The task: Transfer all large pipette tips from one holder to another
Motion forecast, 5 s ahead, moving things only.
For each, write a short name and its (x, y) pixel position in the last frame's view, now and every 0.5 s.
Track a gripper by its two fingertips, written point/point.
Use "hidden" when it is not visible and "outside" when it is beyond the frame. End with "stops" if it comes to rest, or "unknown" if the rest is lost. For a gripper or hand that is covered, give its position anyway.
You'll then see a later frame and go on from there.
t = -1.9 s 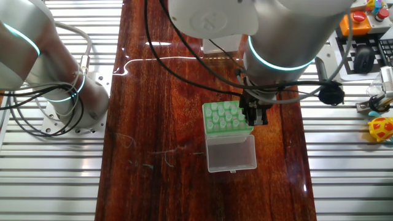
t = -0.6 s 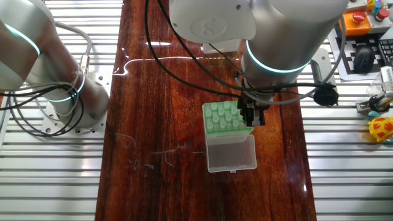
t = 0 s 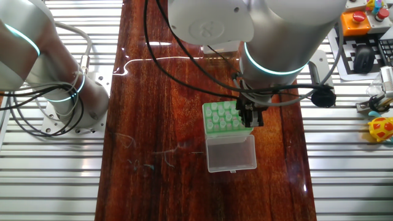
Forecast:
large clear pipette tip: (240, 122) (240, 122) (241, 121) (243, 120) (243, 118) (244, 113) (245, 111) (247, 107) (248, 103) (250, 100) (251, 97)
gripper: (244, 113)/(245, 120) (243, 114)/(244, 121) (244, 115)/(244, 120) (247, 114)/(247, 117) (248, 110)/(248, 113) (248, 103)/(248, 107) (251, 102)/(252, 105) (254, 96)/(255, 100) (255, 91)/(256, 95) (257, 89)/(257, 93) (258, 85)/(259, 89)

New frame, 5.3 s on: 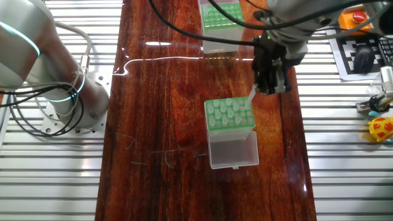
large clear pipette tip: (251, 96) (249, 89) (242, 60) (239, 49) (232, 24) (230, 15) (224, 10) (216, 1) (213, 1) (211, 2) (209, 4)
gripper: (258, 85)/(259, 89) (257, 75)/(258, 78) (248, 42)/(249, 45) (248, 36)/(249, 39) (237, 13)/(238, 16) (233, 5)/(234, 8) outside outside outside outside outside

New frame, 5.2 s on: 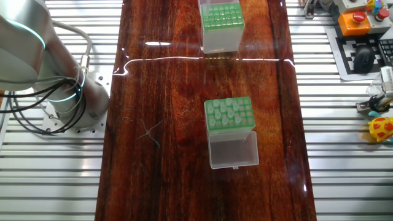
large clear pipette tip: (208, 4) (208, 5) (208, 5) (208, 5) (209, 7) (209, 10) (210, 13) (208, 18) stops
gripper: outside outside outside outside outside outside outside outside/(216, 1) outside/(214, 2) outside/(214, 1) (216, 4)/(217, 9)

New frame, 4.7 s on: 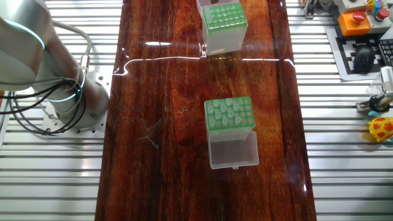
gripper: outside/(214, 1) (218, 15)/(220, 20) (220, 25)/(221, 26) (219, 25)/(220, 26) (219, 25)/(220, 26) (219, 25)/(220, 26) (219, 22)/(221, 28) (219, 22)/(221, 28) (219, 22)/(220, 28) (221, 27)/(222, 32) (227, 47)/(227, 47)

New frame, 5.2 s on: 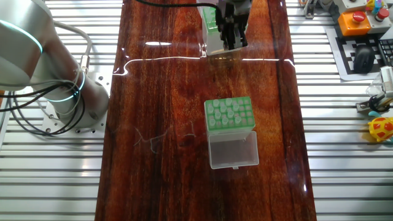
gripper: (227, 48)/(227, 48) (227, 47)/(228, 49) (232, 74)/(233, 81) (234, 79)/(235, 86) (238, 85)/(238, 92) (244, 95)/(245, 103) (244, 95)/(244, 103) (243, 98)/(243, 105) stops

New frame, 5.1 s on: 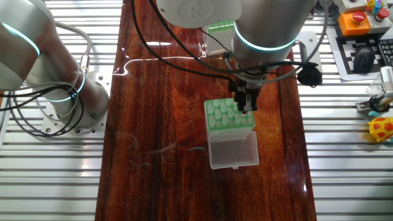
gripper: (241, 100)/(241, 107) (240, 103)/(240, 109) (240, 104)/(240, 111) (237, 105)/(238, 111) (237, 105)/(238, 111) (238, 105)/(238, 109) (239, 101)/(239, 104) (242, 96)/(242, 100) (242, 89)/(242, 93) stops

